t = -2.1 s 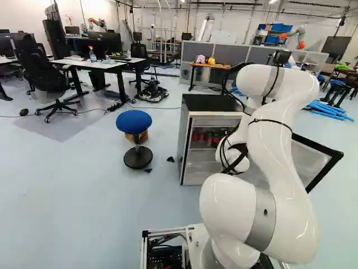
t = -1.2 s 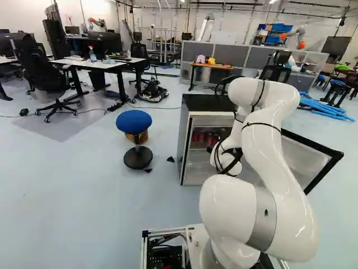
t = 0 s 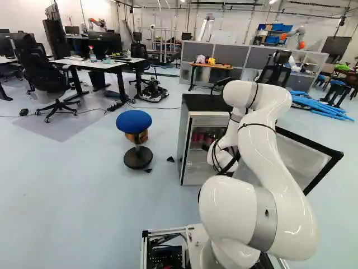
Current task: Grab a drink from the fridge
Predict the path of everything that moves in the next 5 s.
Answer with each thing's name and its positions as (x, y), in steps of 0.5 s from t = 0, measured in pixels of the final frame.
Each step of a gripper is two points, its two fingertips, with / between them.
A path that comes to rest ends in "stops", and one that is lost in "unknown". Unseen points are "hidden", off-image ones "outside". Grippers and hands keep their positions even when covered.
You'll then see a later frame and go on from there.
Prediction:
robot's right gripper: (204, 144)/(220, 146) (201, 144)/(217, 145) (201, 143)/(216, 145) (202, 143)/(215, 144) (203, 143)/(214, 144) (203, 143)/(214, 144) (203, 143)/(214, 144) stops

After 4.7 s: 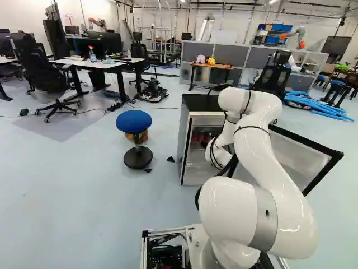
robot's right gripper: (202, 141)/(212, 141) (202, 140)/(213, 141) (202, 139)/(212, 139) (201, 138)/(211, 138) (203, 138)/(209, 138) (203, 138)/(209, 139) (205, 140)/(210, 140) (206, 140)/(212, 141) (207, 141)/(214, 141) stops

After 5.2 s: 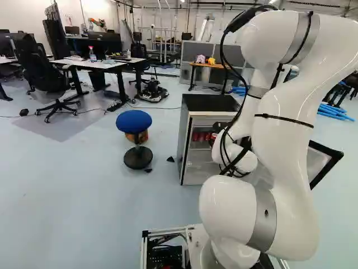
red soda can: (215, 140) (215, 136) (216, 133) (218, 131) (219, 129) (219, 126) (220, 124) (220, 120) (221, 116) (221, 114) hidden
robot's right gripper: (210, 139)/(217, 140) (211, 135)/(218, 135) (212, 132)/(219, 133) (213, 130)/(221, 130) (214, 128)/(222, 128) (214, 125)/(223, 125) (215, 121)/(223, 121) (215, 117)/(224, 117) (217, 113)/(225, 113) (218, 109)/(227, 109) (218, 106)/(226, 106)

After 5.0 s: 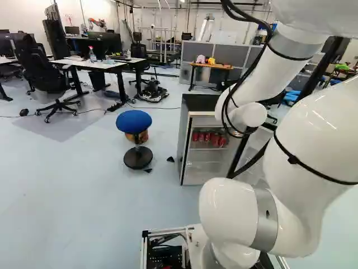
robot's right gripper: (218, 106)/(226, 106) (216, 106)/(224, 106) (216, 104)/(223, 105) (214, 102)/(222, 103) (211, 99)/(219, 100) (208, 98)/(215, 99) (207, 98)/(213, 99) (204, 98)/(217, 99) (202, 99)/(222, 101) (208, 101)/(228, 104) (216, 102)/(238, 105)

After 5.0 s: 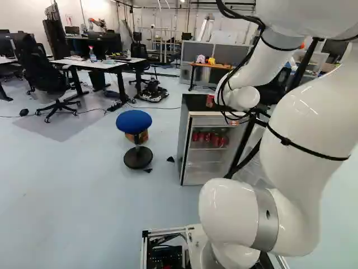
robot's right gripper: (216, 102)/(238, 105) (224, 106)/(248, 110) (233, 111)/(258, 114) (242, 115)/(270, 117) (252, 121)/(281, 124) (260, 122)/(290, 128) (266, 123)/(296, 131) (271, 123)/(301, 132) (275, 121)/(303, 132) (278, 121)/(306, 132) (281, 121)/(308, 132)

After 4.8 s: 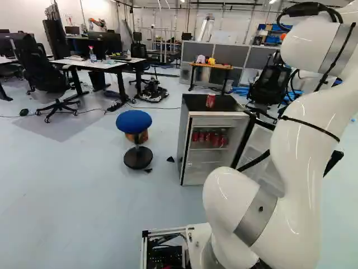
black-framed fridge door: (281, 162) (281, 162) (281, 162) (281, 162) (281, 162) (281, 162) (280, 164) (278, 167) (271, 171) (263, 173) (252, 173)
robot's right gripper: (280, 121)/(307, 131) (282, 122)/(308, 132) (282, 122)/(308, 132) (280, 124)/(306, 134) (278, 129)/(302, 139) (278, 130)/(304, 141) (279, 133)/(305, 145) (278, 136)/(305, 149) (276, 140)/(304, 154) (272, 144)/(301, 158) (267, 147)/(297, 162)

